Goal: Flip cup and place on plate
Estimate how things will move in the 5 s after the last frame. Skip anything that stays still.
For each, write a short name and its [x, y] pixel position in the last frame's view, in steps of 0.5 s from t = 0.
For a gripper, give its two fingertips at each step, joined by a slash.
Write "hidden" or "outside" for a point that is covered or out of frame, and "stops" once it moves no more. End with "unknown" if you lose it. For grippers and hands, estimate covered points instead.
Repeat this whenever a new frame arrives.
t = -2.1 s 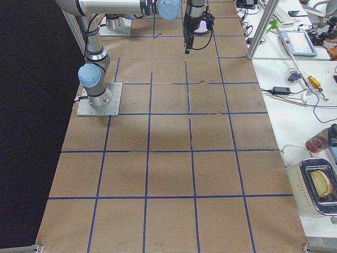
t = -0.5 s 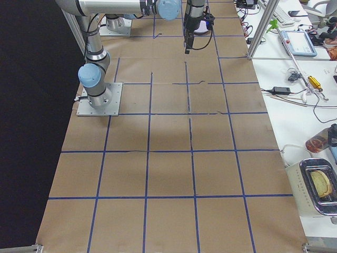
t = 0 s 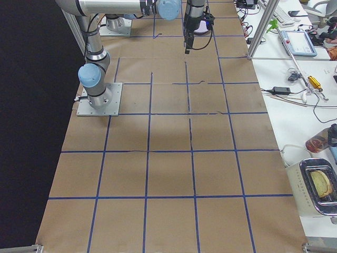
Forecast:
right gripper: outside outside outside outside outside outside outside [201, 25]/[200, 22] [200, 22]/[200, 19] [200, 19]/[200, 15] [200, 17]/[200, 13]

